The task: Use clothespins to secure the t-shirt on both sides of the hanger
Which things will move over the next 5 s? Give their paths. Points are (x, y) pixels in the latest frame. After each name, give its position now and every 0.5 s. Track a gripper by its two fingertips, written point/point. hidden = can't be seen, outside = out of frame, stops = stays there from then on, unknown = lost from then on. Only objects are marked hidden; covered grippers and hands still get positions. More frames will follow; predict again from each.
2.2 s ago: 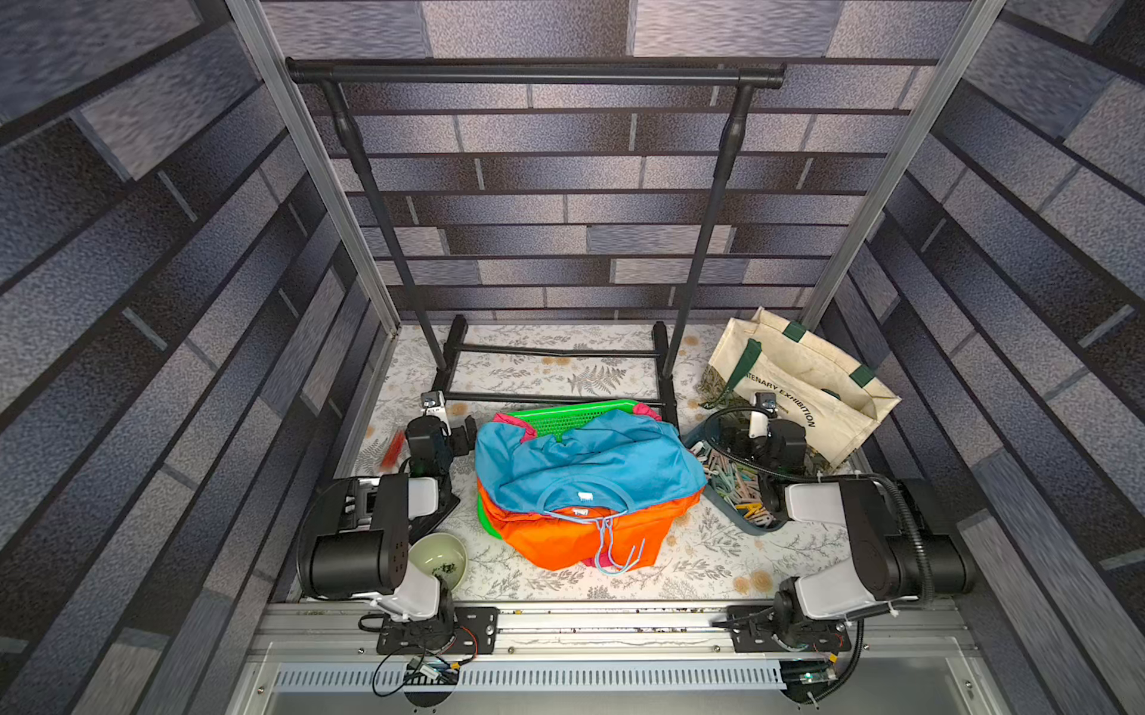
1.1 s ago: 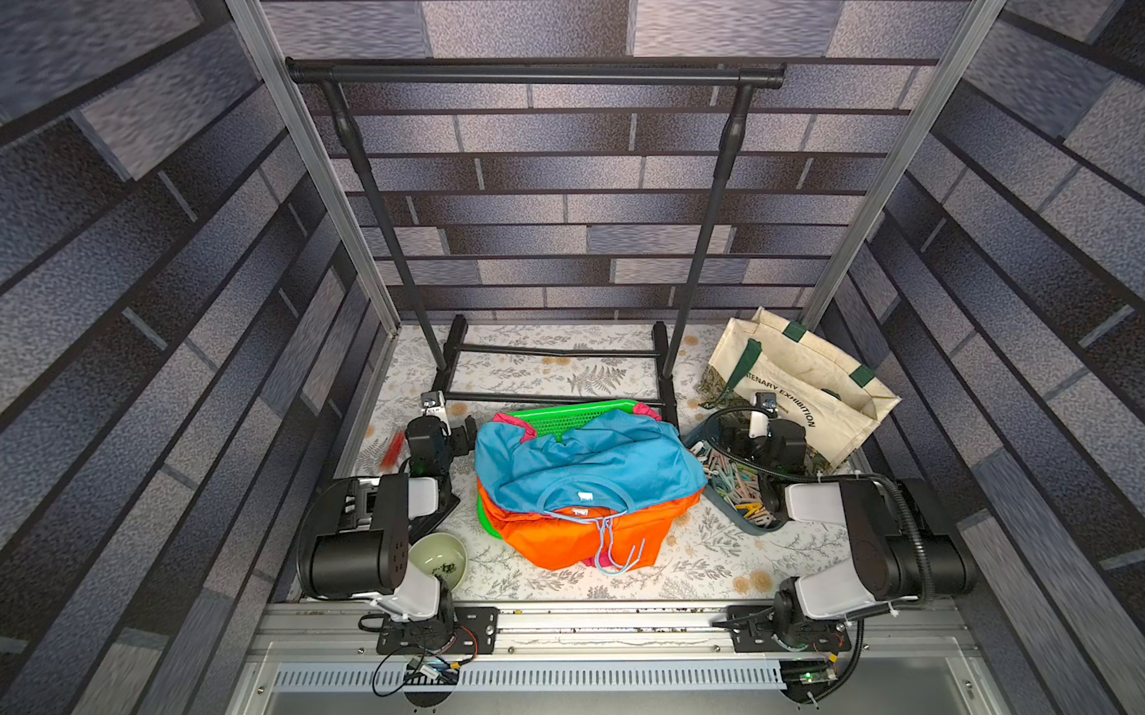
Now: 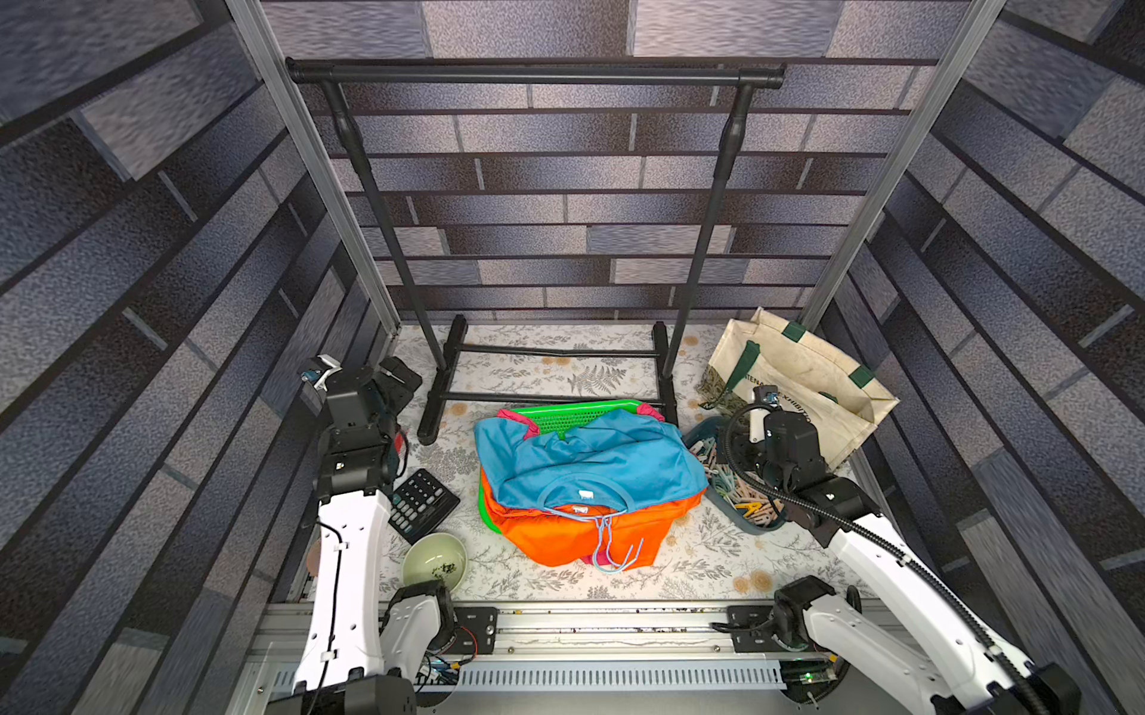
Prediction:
blue t-shirt: (587, 467) (587, 467) (587, 467) (587, 467) (584, 449) (587, 443) (591, 440) (594, 441) (599, 423) (608, 396) (608, 414)
white wire hanger: (589, 511) (589, 511) (589, 511) (589, 511) (574, 487) (574, 462) (577, 439) (587, 420) (599, 388) (613, 348) (607, 358)
left gripper: (419, 377)/(397, 359) (444, 378)/(426, 363) (469, 379)/(454, 366) (483, 370)/(466, 356) (491, 378)/(474, 365) (506, 387)/(494, 375) (524, 395)/(518, 384) (550, 414)/(544, 406) (558, 409)/(553, 401) (562, 388)/(556, 383) (586, 381)/(580, 374)
right gripper: (719, 443)/(733, 429) (680, 474)/(693, 461) (641, 505)/(652, 492) (615, 518)/(623, 503) (593, 497)/(597, 488) (596, 469)/(599, 462) (605, 440)/(607, 433) (602, 424)/(603, 417) (612, 394)/(614, 388) (627, 353)/(629, 348) (616, 367)/(618, 362)

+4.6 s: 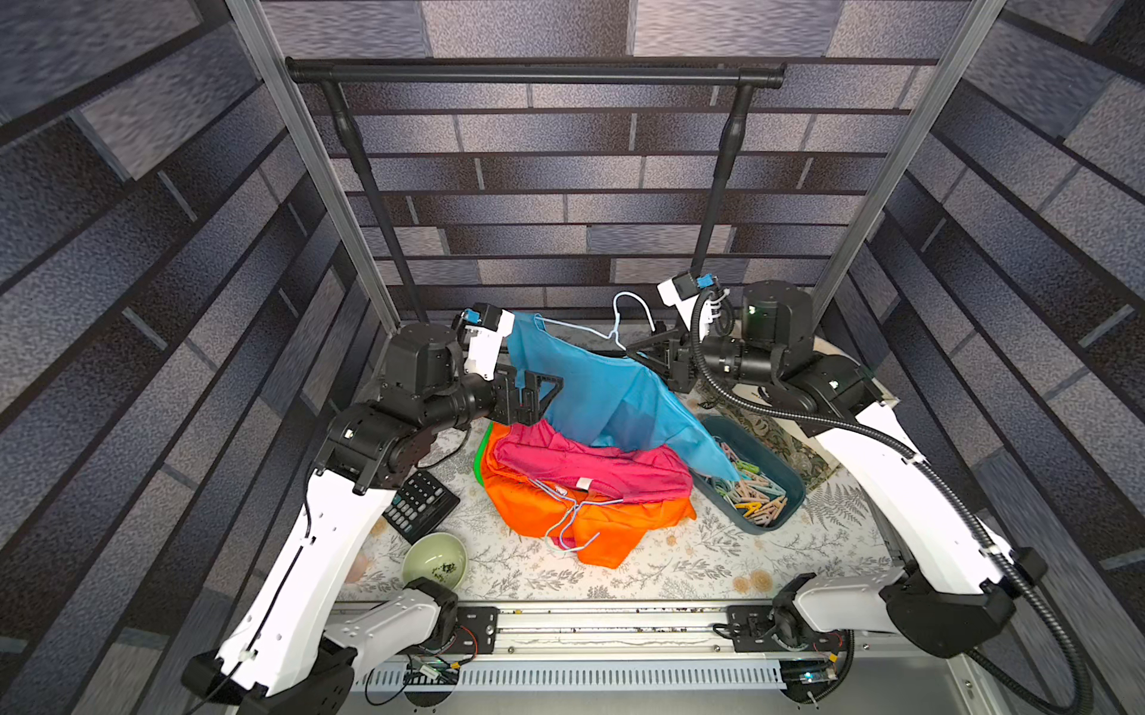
blue t-shirt: (608, 395) (608, 419) (608, 425) (608, 427) (608, 428) (608, 429) (601, 420) (592, 414) (580, 391) (580, 374) (577, 391)
white wire hanger: (614, 345) (605, 361) (603, 368) (600, 371) (595, 373) (589, 375) (571, 368) (561, 361) (555, 320) (551, 288) (537, 325)
left gripper: (564, 384)/(558, 379) (592, 380)/(585, 373) (598, 379)/(590, 372) (596, 370)/(590, 363) (597, 361)/(593, 355) (599, 352)/(596, 347) (582, 339)/(579, 334) (575, 330)/(571, 325) (580, 286)/(576, 281) (572, 248)/(569, 243) (551, 289)/(547, 284)
right gripper: (628, 350)/(630, 345) (613, 371)/(615, 366) (607, 378)/(609, 373) (604, 382)/(605, 376) (600, 382)/(602, 376) (596, 381)/(599, 374) (623, 397)/(636, 381) (618, 409)/(633, 394) (630, 397)/(648, 384) (649, 408)/(667, 399) (695, 441)/(712, 433)

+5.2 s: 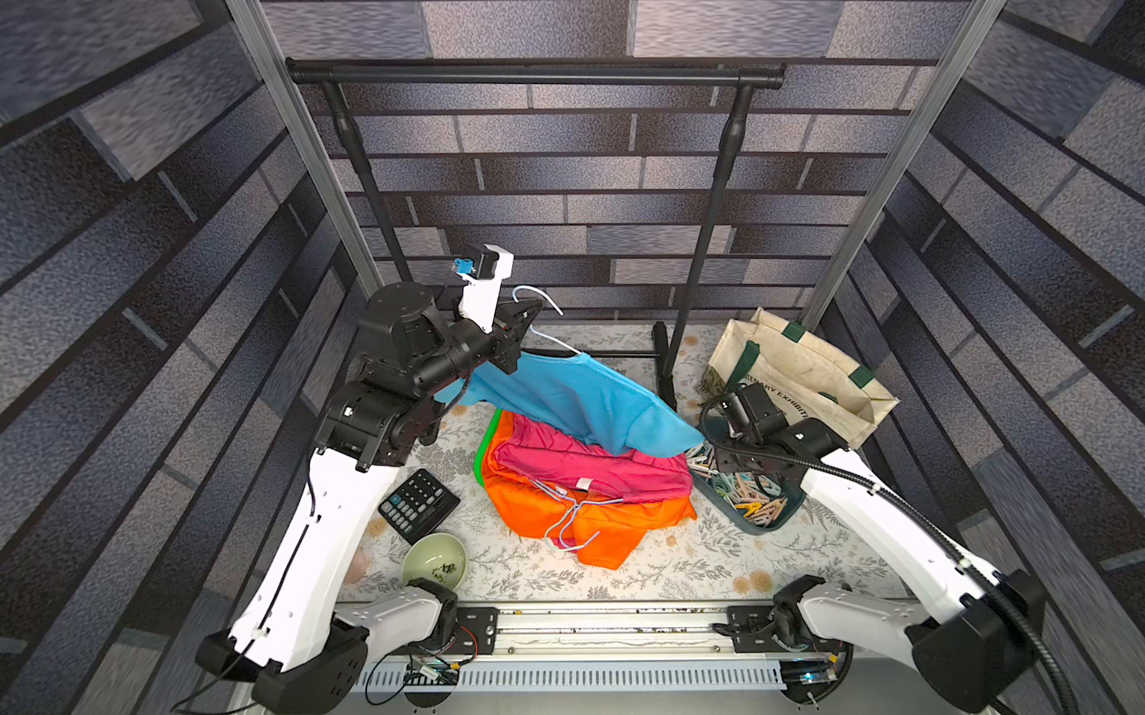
blue t-shirt: (576, 399) (585, 403) (585, 404) (587, 407) (578, 418) stops
white wire hanger: (531, 340) (539, 345) (541, 347) (543, 348) (542, 360) stops
left gripper: (542, 306)/(538, 300) (550, 313)/(546, 308) (553, 314)/(550, 309) (556, 313)/(552, 308) (558, 317)/(554, 310) (559, 318)/(555, 311) (560, 318)/(556, 311) (562, 318)/(558, 311) stops
right gripper: (714, 454)/(730, 447) (720, 470)/(740, 469) (724, 476)/(745, 476) (722, 461)/(738, 461) (712, 449)/(726, 450) (711, 448)/(723, 446) (712, 449)/(723, 443) (710, 450)/(721, 440) (714, 445)/(726, 438) (713, 450)/(725, 442) (712, 456)/(723, 447)

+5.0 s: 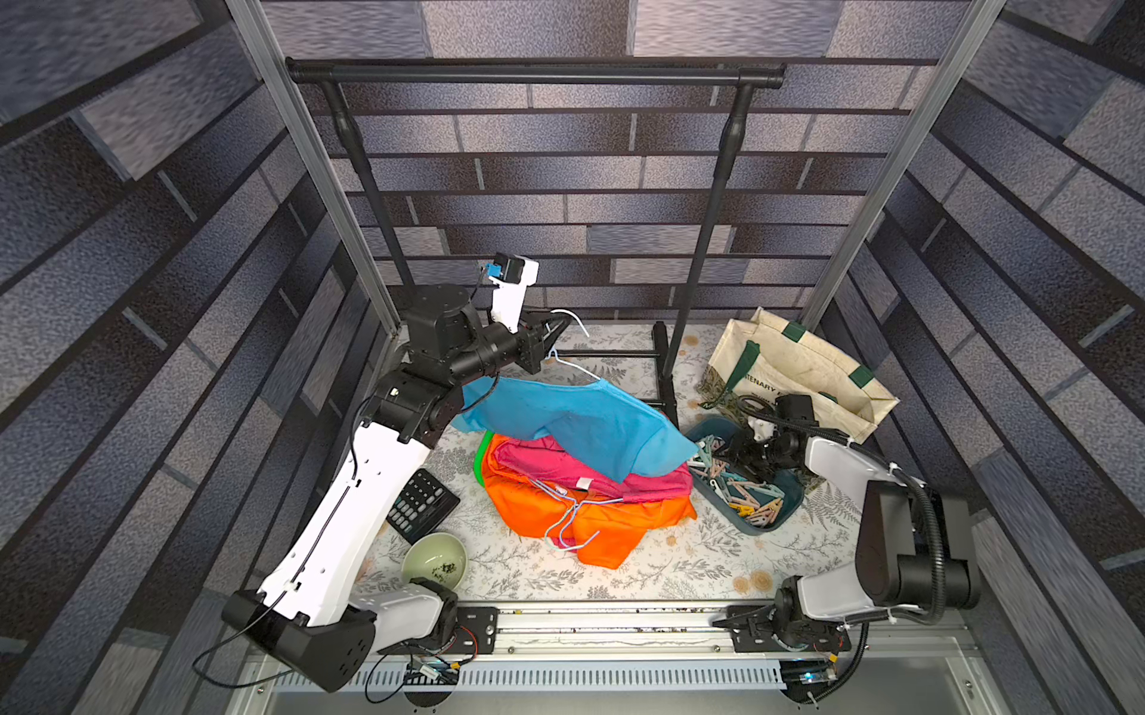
white wire hanger: (549, 365) (551, 365) (552, 366) (553, 367) (554, 368) (555, 369) (556, 378) (553, 409) stops
left gripper: (571, 320)/(567, 313) (573, 321)/(569, 314) (575, 321)/(572, 314) (577, 322)/(573, 315) (577, 323)/(574, 316) (579, 324)/(575, 317) (583, 325)/(578, 318) (582, 331)/(577, 323) (574, 361)/(570, 349) (565, 380)/(564, 364) (565, 388)/(566, 371)

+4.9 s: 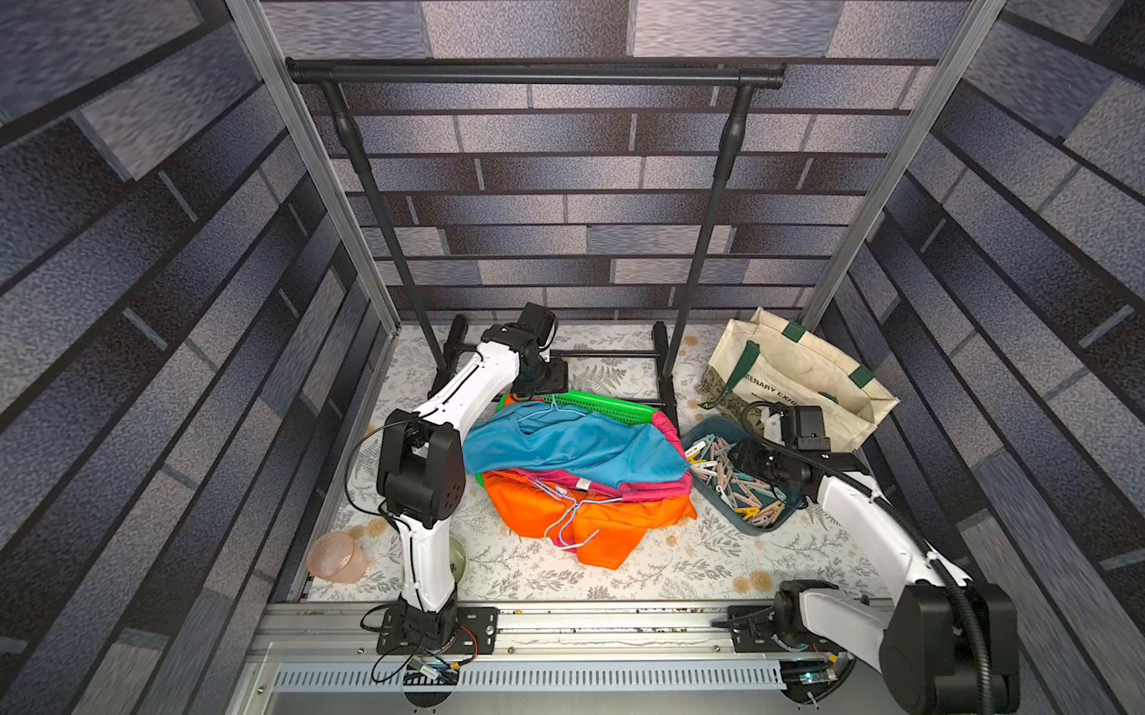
blue t-shirt: (569, 445) (569, 445) (569, 443) (580, 424) stops
white wire hanger: (553, 409) (553, 411) (551, 402) (552, 353) (557, 359) (560, 362) stops
left gripper: (565, 386)/(565, 368) (563, 393)/(569, 378) (560, 390)/(567, 383) (554, 347)/(554, 338) (560, 349)/(560, 340) (564, 347)/(564, 339) stops
right gripper: (730, 456)/(739, 449) (734, 458)/(741, 449) (733, 458)/(741, 449) (723, 462)/(732, 455) (725, 458)/(734, 451) (732, 453)/(741, 445) (732, 458)/(743, 448) (737, 473)/(746, 465) (734, 475)/(743, 470) (733, 459)/(742, 455) (735, 476)/(744, 472)

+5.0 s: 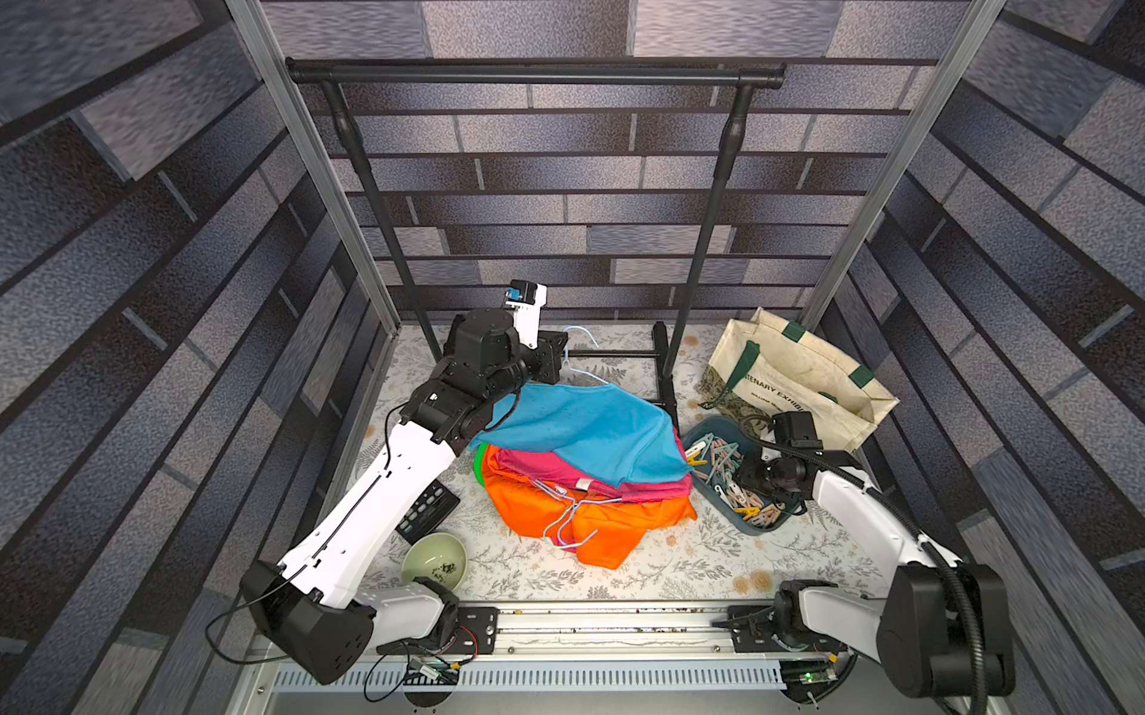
white wire hanger: (564, 370) (564, 377) (564, 385) (564, 392) (564, 397) (564, 397) (564, 397) (559, 388) stops
left gripper: (567, 340)/(565, 332) (567, 338)/(564, 331) (570, 352)/(568, 340) (573, 365)/(572, 350) (575, 376)/(577, 359) (576, 381)/(585, 366) (579, 382)/(588, 370) (576, 370)/(583, 360) stops
right gripper: (735, 477)/(744, 474) (739, 461)/(750, 459) (735, 457)/(746, 457) (731, 453)/(743, 455) (729, 449)/(741, 452) (730, 445)/(742, 449) (722, 446)/(736, 451) (716, 448)/(730, 453) (711, 455)/(725, 460) (707, 465)/(721, 469) (702, 475)/(717, 479)

